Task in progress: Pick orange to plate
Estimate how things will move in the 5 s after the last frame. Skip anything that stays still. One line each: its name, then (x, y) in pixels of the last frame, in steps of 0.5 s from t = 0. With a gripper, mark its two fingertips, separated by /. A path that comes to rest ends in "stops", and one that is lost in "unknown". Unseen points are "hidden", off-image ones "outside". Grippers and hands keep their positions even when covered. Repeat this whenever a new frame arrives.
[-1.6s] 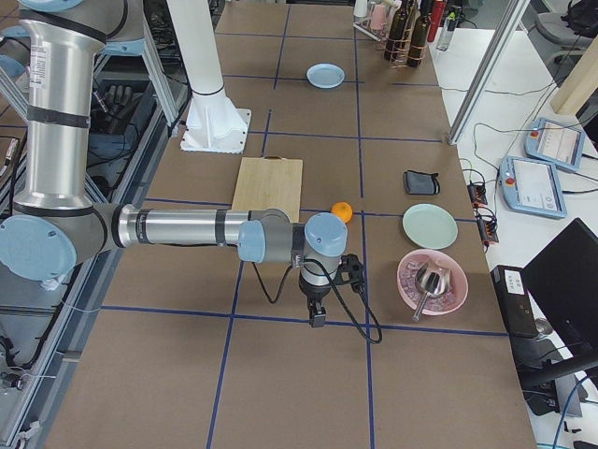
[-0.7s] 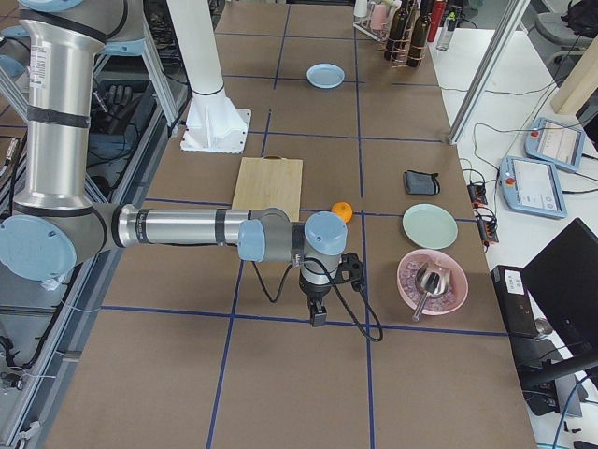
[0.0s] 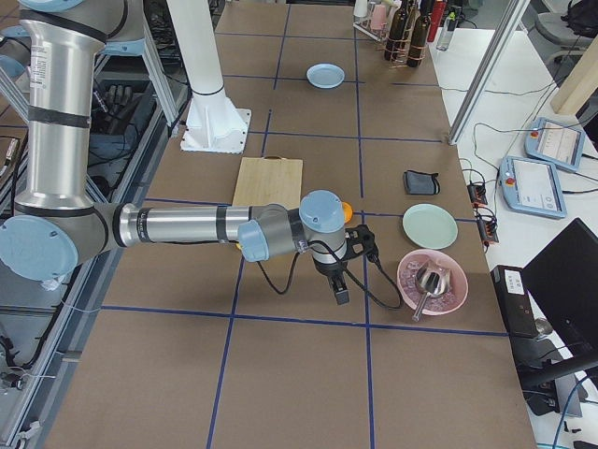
light blue plate: (325, 76) (325, 76) (325, 76) (325, 76) (325, 76) (325, 76) (328, 77) (332, 91) (339, 111) (343, 128) (340, 130)
robot's left gripper: outside outside/(349, 1) (339, 27)/(336, 33) (329, 51)/(330, 57) (327, 62)/(328, 66) (326, 66)/(327, 69) (327, 67)/(327, 67) (337, 73)/(337, 74) (343, 100)/(343, 100) (336, 117)/(336, 117) (331, 120)/(331, 121)

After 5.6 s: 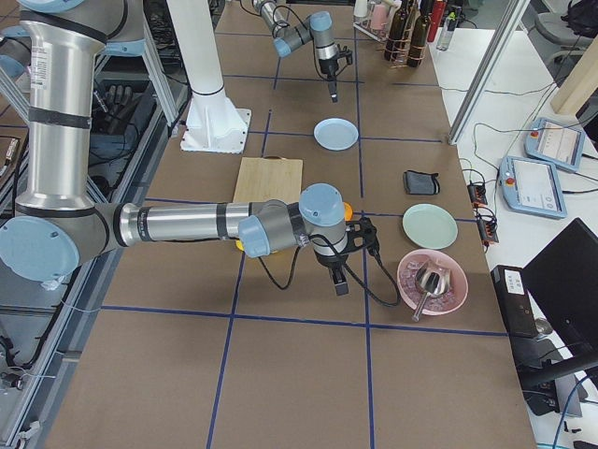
orange: (342, 212) hidden hidden hidden hidden (342, 212) (342, 212) (342, 212) (345, 186) (349, 156) (348, 135)
robot's left gripper: (335, 95)/(335, 102) (355, 37)/(349, 46) (352, 0)/(347, 8) outside/(329, 1) stops
robot's right gripper: (333, 258)/(342, 288) (332, 236)/(342, 265) (335, 227)/(345, 256) (339, 222)/(349, 250) (341, 208)/(348, 231) (337, 193)/(343, 212) (339, 197)/(344, 216) (338, 202)/(343, 221) (341, 198)/(346, 213) (350, 152)/(352, 166) (347, 128)/(347, 139)

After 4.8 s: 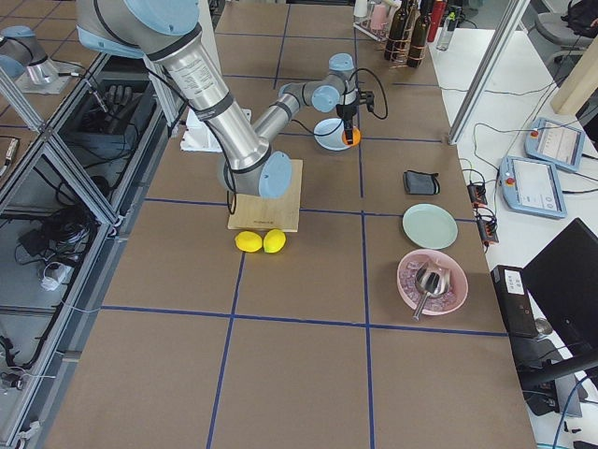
orange: (351, 137) (344, 134) (336, 131) stops
robot's right gripper: (350, 133)/(350, 145) (341, 127)/(341, 138) (336, 128)/(335, 138) (338, 120)/(338, 133) (357, 124)/(360, 139) (371, 163)/(385, 181) (363, 231)/(378, 257) (327, 277)/(336, 307) (312, 284)/(318, 316) (308, 287)/(313, 320) (308, 288)/(313, 321)

